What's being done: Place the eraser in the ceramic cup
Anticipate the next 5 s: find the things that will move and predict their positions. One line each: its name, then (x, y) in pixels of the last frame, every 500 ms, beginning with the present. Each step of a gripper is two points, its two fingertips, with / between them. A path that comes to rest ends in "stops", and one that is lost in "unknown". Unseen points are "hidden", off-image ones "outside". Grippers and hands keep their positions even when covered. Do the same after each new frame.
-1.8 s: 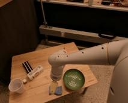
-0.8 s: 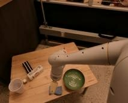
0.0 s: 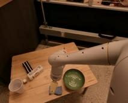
robot's right gripper: (52, 92)/(56, 78) (48, 85)/(53, 71) (35, 74)/(43, 61) (23, 65)/(32, 54) (21, 64)/(31, 53) (21, 62)/(31, 52) (17, 57)/(28, 47) (13, 57)/(23, 48) (17, 64)/(26, 56) (16, 66)/(26, 58) (18, 67)/(28, 59)

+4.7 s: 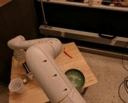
black eraser with white stripes: (28, 67) (28, 67) (28, 67) (28, 67) (29, 65) (23, 62) (19, 59) (18, 56) (18, 59) (18, 64) (18, 68)
robot's right gripper: (16, 67)/(26, 58) (19, 67)/(29, 59) (20, 68)/(29, 60) (24, 66)/(28, 63) (24, 62)/(25, 62) (21, 57)/(21, 57) (19, 54)/(19, 54) (17, 51)/(17, 51) (19, 54)/(19, 54) (18, 61)/(18, 61) (15, 66)/(15, 65)

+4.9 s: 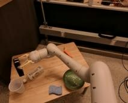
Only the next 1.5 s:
black eraser with white stripes: (19, 67) (14, 72) (9, 76) (8, 79)
robot's right gripper: (16, 65)/(16, 64) (10, 71)/(10, 70) (5, 74)/(4, 73) (6, 81)/(2, 72)

